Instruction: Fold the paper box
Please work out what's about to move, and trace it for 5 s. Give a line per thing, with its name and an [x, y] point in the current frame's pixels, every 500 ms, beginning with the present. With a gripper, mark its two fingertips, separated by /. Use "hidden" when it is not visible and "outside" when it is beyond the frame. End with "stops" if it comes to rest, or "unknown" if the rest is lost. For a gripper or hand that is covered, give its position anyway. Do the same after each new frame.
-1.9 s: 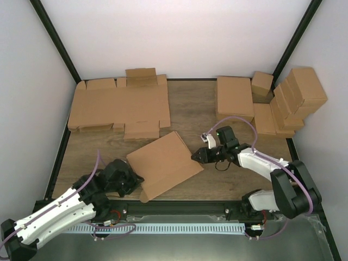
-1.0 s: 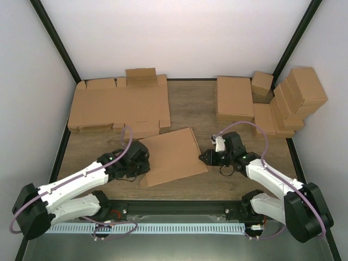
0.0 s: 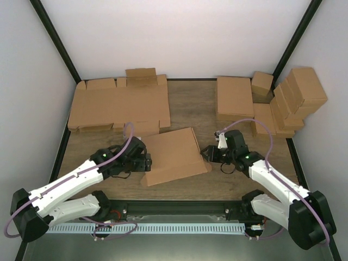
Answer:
brown cardboard mailer box: [172, 157] [172, 157] [172, 157] [172, 157] [172, 157] [170, 157] [169, 157] [169, 157] [169, 156] [168, 151] [167, 146]
robot's left gripper: [135, 162]/[152, 162] [135, 161]/[155, 163] [139, 160]/[158, 164] [134, 169]/[154, 169] [133, 171]/[150, 165] [138, 171]/[151, 164] [142, 172]/[154, 164] [139, 172]/[152, 166] [140, 168]/[153, 164] [140, 160]/[153, 154] [140, 158]/[154, 150]
robot's right gripper: [201, 152]/[206, 153] [200, 152]/[207, 152] [197, 152]/[209, 153] [196, 155]/[210, 157] [194, 157]/[208, 160] [192, 161]/[203, 163] [192, 161]/[201, 162] [191, 162]/[201, 164] [190, 164]/[197, 166] [191, 158]/[198, 160] [192, 147]/[201, 148]

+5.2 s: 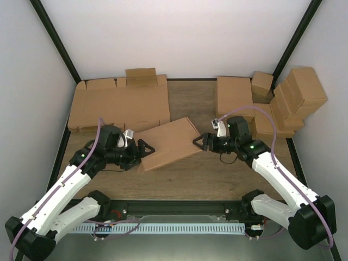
brown cardboard mailer box: [167, 145] [171, 146] [175, 148] [176, 149] [171, 139] [167, 131] [167, 131] [173, 140] [169, 149] stops
robot's left gripper: [142, 160]/[155, 150] [146, 161]/[156, 146] [147, 158]/[152, 138] [145, 154]/[145, 138] [141, 141]/[139, 125] [138, 135]/[135, 116] [130, 133]/[128, 113] [120, 134]/[123, 115] [116, 118]/[126, 104] [136, 131]/[155, 131] [139, 136]/[150, 135]
robot's right gripper: [193, 142]/[202, 144] [193, 134]/[205, 139] [199, 124]/[207, 134] [200, 131]/[207, 143] [194, 120]/[202, 134] [191, 107]/[198, 122] [188, 101]/[198, 118] [195, 99]/[206, 114] [192, 99]/[203, 114] [197, 119]/[211, 127] [195, 155]/[205, 161]

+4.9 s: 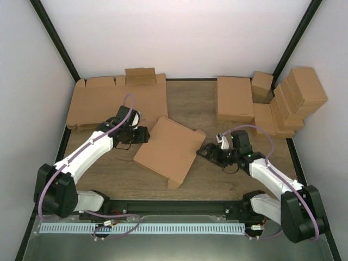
brown cardboard mailer box: [169, 150] [169, 150] [170, 152] [176, 156] [182, 157] [178, 154] [168, 149] [164, 148] [160, 145] [156, 145] [154, 145]
robot's left gripper: [138, 137]/[149, 136] [141, 139]/[148, 137] [145, 142]/[149, 141] [154, 151]/[157, 150] [160, 157]/[163, 156] [156, 156]/[157, 156] [146, 165]/[148, 164] [145, 162]/[147, 161] [135, 154]/[143, 151] [124, 135]/[140, 129] [135, 136]/[150, 132]
robot's right gripper: [197, 152]/[207, 158] [188, 159]/[195, 163] [188, 159]/[191, 160] [195, 159]/[196, 159] [199, 155]/[203, 156] [200, 147]/[213, 151] [204, 149]/[210, 153] [174, 160]/[177, 160] [167, 157]/[170, 156] [164, 153]/[167, 153] [162, 153]/[166, 152]

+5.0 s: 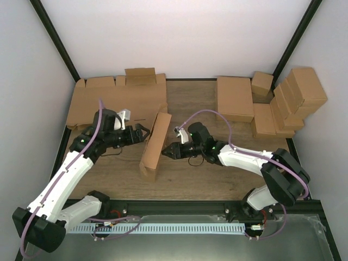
brown cardboard mailer box: [154, 145] [152, 144] [150, 144] [148, 144] [147, 144] [147, 144] [146, 144] [146, 144] [146, 144] [156, 148] [163, 154]
robot's left gripper: [135, 136]/[150, 132] [138, 139]/[151, 137] [135, 142]/[147, 140] [131, 143]/[145, 141] [131, 144]/[146, 143] [132, 144]/[146, 143] [133, 142]/[149, 143] [135, 144]/[152, 147] [134, 144]/[148, 147] [143, 146]/[156, 151] [152, 151]/[163, 158]
robot's right gripper: [162, 153]/[166, 152] [161, 151]/[165, 150] [158, 147]/[164, 147] [155, 144]/[163, 145] [153, 142]/[162, 143] [152, 139]/[157, 140] [150, 139]/[155, 140] [149, 139]/[155, 140] [154, 135]/[162, 136] [187, 130]/[198, 129] [188, 141]/[197, 129]

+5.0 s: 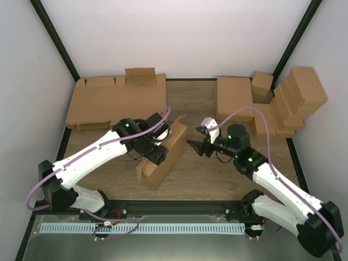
brown cardboard mailer box: [163, 154] [163, 155] [162, 154] [163, 152] [166, 159] [163, 160] [160, 159] [158, 158] [157, 156] [166, 147] [176, 145]
robot's left gripper: [152, 151]/[163, 158] [152, 153]/[163, 161] [151, 152]/[163, 160] [148, 149]/[165, 161] [153, 142]/[173, 154] [158, 146]/[172, 155] [158, 147]/[169, 154] [156, 146]/[166, 152] [151, 137]/[170, 147] [137, 125]/[160, 130] [129, 130]/[149, 132]
robot's right gripper: [187, 140]/[197, 128] [182, 123]/[189, 111] [182, 120]/[182, 119] [185, 123]/[185, 123] [188, 131]/[188, 131] [184, 133]/[185, 133] [182, 133]/[182, 132] [181, 133]/[181, 133] [181, 132]/[181, 132] [195, 126]/[196, 126] [207, 124]/[208, 124]

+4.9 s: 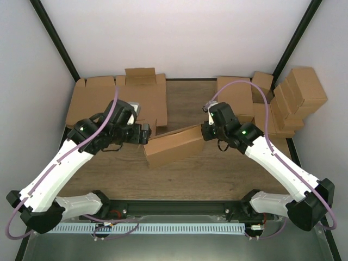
robot's left gripper: [129, 129]/[150, 131] [132, 133]/[151, 137] [131, 141]/[147, 142] [134, 141]/[147, 142] [139, 140]/[139, 140] [140, 140]/[140, 140] [140, 141]/[141, 141] [140, 140]/[141, 140] [141, 141]/[142, 141] [143, 142]/[144, 142] [140, 146]/[141, 146]
robot's right gripper: [204, 125]/[205, 125] [208, 123]/[209, 123] [208, 122]/[209, 122] [207, 122]/[208, 121] [199, 128]/[208, 126] [192, 131]/[203, 129] stops

